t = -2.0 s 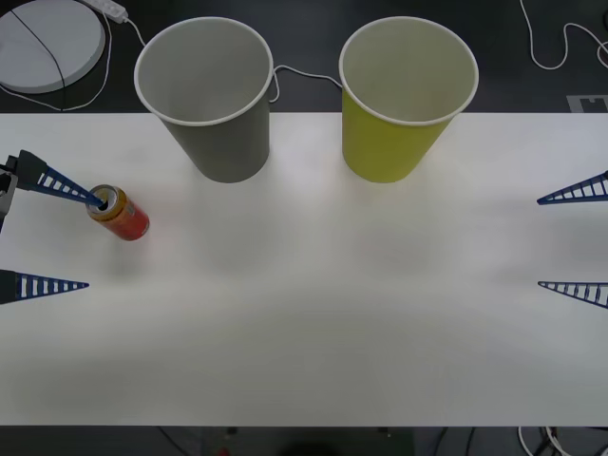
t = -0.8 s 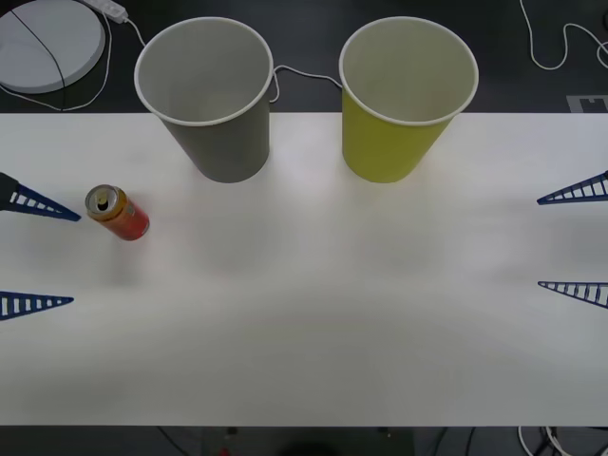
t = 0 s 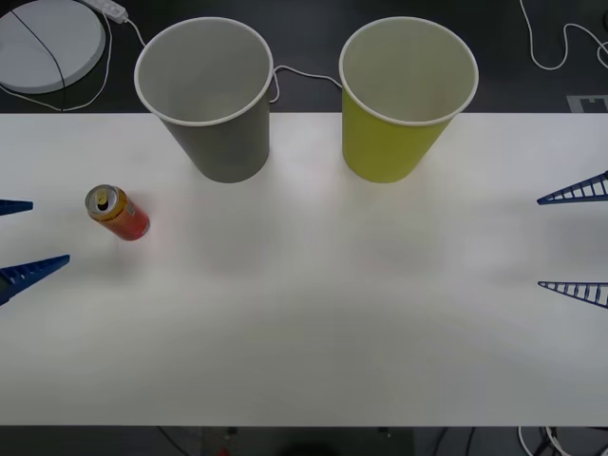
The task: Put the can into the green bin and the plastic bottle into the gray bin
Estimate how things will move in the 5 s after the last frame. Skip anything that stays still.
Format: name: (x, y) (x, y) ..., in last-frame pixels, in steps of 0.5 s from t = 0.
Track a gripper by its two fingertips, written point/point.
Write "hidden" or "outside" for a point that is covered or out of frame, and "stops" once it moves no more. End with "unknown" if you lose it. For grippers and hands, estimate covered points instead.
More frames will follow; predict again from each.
orange and red can: (118, 213) (118, 213) (118, 213) (118, 213) (118, 213) (118, 213) (118, 213) (118, 213) (117, 212) (113, 212) (104, 221)
robot's left gripper: (67, 258)/(33, 209) (59, 240)/(13, 207) (75, 249)/(23, 220) (85, 253)/(30, 225) (104, 252)/(55, 226) (115, 242)/(68, 218) (129, 231)/(84, 209) (148, 221)/(105, 200) (146, 215)/(114, 200) (135, 210)/(126, 205) (126, 221)/(116, 215)

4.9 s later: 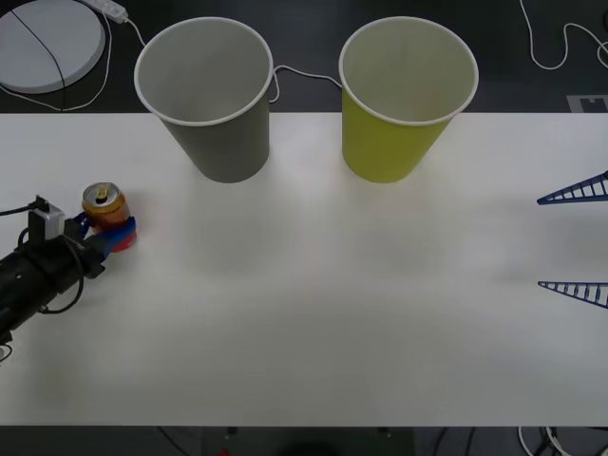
orange and red can: (109, 218) (88, 229) (74, 220) (63, 200) (52, 180) (110, 122) (173, 68) (265, 34) (358, 6) (410, 1) (425, 0)
robot's left gripper: (131, 217)/(121, 211) (110, 233)/(102, 225) (91, 241)/(85, 230) (75, 224)/(72, 212) (75, 197)/(74, 183) (123, 141)/(121, 127) (194, 92)/(191, 79) (281, 56)/(275, 44) (380, 20)/(370, 9) (430, 6)/outside (437, 7)/outside

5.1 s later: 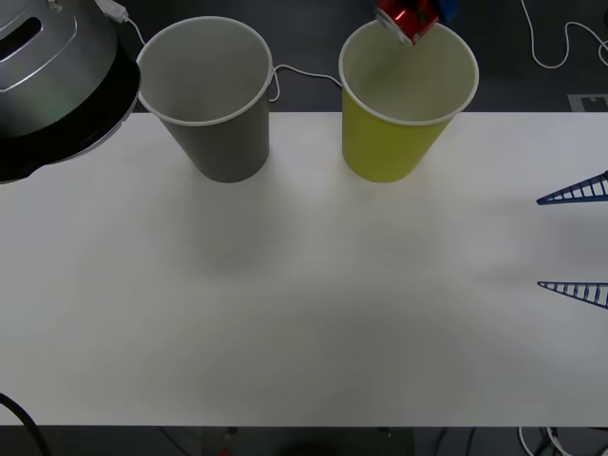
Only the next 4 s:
orange and red can: (426, 0) (417, 79) (408, 101) (400, 119) hidden hidden hidden hidden hidden
robot's left gripper: (438, 8)/outside (468, 20)/outside (437, 16)/outside (339, 37)/outside (235, 96)/(215, 38) (164, 172)/(158, 102) (120, 246)/(129, 170) (99, 283)/(111, 207) (92, 289)/(105, 215)

